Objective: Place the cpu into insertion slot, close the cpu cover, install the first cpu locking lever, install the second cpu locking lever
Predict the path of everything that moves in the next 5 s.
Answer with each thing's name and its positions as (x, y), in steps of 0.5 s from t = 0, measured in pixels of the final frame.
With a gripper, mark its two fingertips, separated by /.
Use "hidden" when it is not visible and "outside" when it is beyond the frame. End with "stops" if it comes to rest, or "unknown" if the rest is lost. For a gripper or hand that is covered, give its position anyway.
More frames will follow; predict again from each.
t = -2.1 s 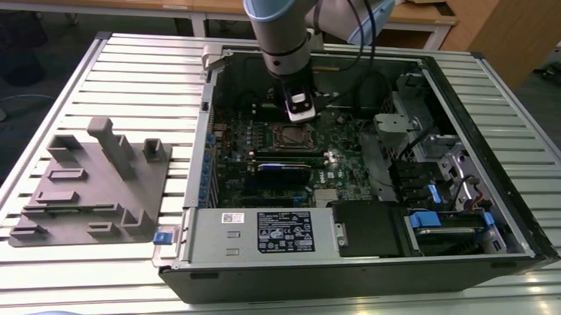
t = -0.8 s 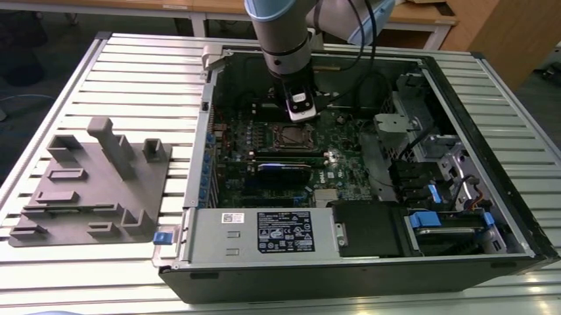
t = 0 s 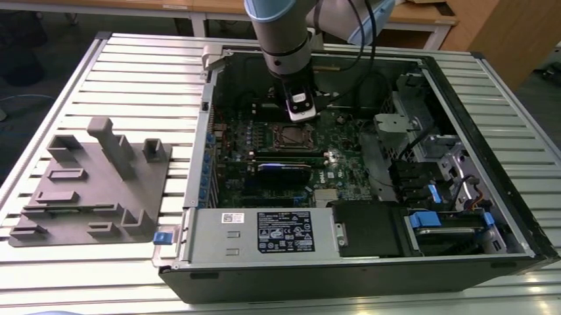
gripper: (304, 125)/(304, 125) (304, 126)/(304, 126) (304, 126)/(304, 126) (304, 124)/(304, 124) (305, 121)/(304, 121) (305, 120)/(305, 120) (301, 123)/(301, 123) (295, 128)/(295, 128) (292, 133)/(291, 133) stops

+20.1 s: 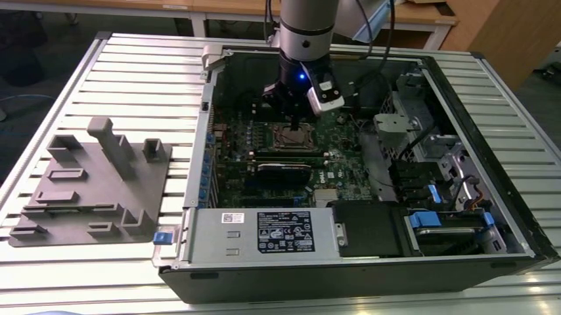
gripper: (296, 132)/(296, 132) (296, 133)/(296, 133) (296, 135)/(296, 135) (297, 139)/(296, 139) (297, 141)/(297, 141) (298, 141)/(297, 141) stops

